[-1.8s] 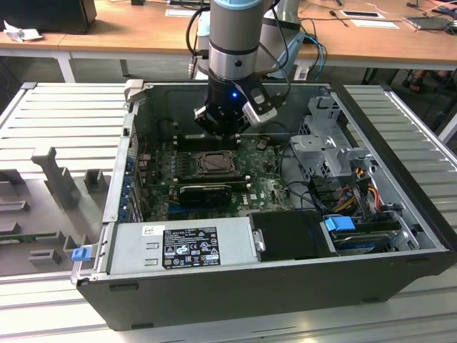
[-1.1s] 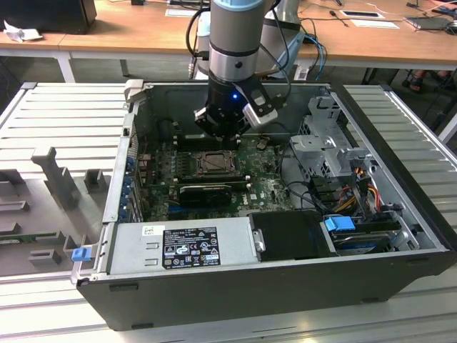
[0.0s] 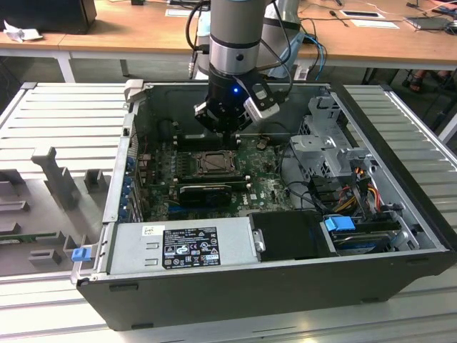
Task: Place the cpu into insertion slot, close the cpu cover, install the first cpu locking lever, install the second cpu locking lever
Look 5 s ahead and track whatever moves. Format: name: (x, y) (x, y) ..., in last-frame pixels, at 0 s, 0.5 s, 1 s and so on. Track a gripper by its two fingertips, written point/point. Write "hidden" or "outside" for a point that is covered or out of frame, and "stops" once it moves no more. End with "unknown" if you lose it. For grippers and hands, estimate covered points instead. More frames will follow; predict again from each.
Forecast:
gripper: (225, 145)/(225, 145) (225, 146)/(225, 146) (226, 149)/(226, 149) (226, 151)/(226, 151) (226, 156)/(226, 156) (226, 157)/(226, 157) (223, 157)/(223, 157) (222, 160)/(222, 160) (222, 164)/(221, 164) (218, 165)/(218, 165) (214, 165)/(214, 165)

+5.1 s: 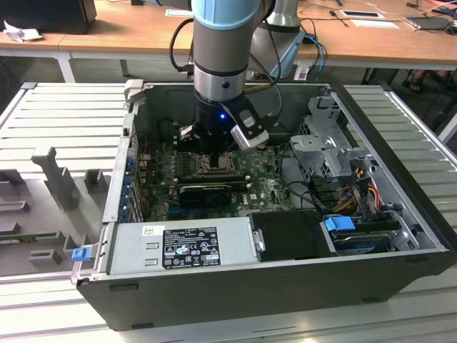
gripper: (214, 165)/(214, 165) (213, 165)/(213, 165) (212, 165)/(212, 165) (211, 166)/(210, 166) (209, 167)/(208, 167) (207, 170)/(207, 170) (204, 170)/(204, 170) (203, 170)/(202, 170) (198, 173)/(197, 173) stops

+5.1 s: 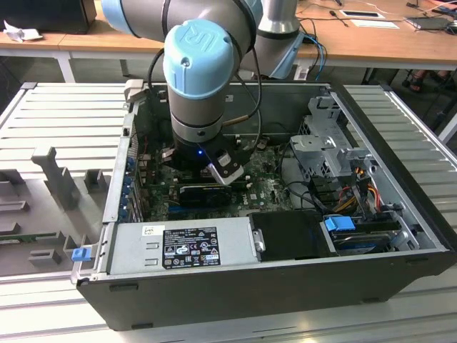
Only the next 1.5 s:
gripper: (196, 174)/(196, 174) (195, 174)/(195, 174) (195, 169)/(195, 169) (195, 165)/(195, 165)

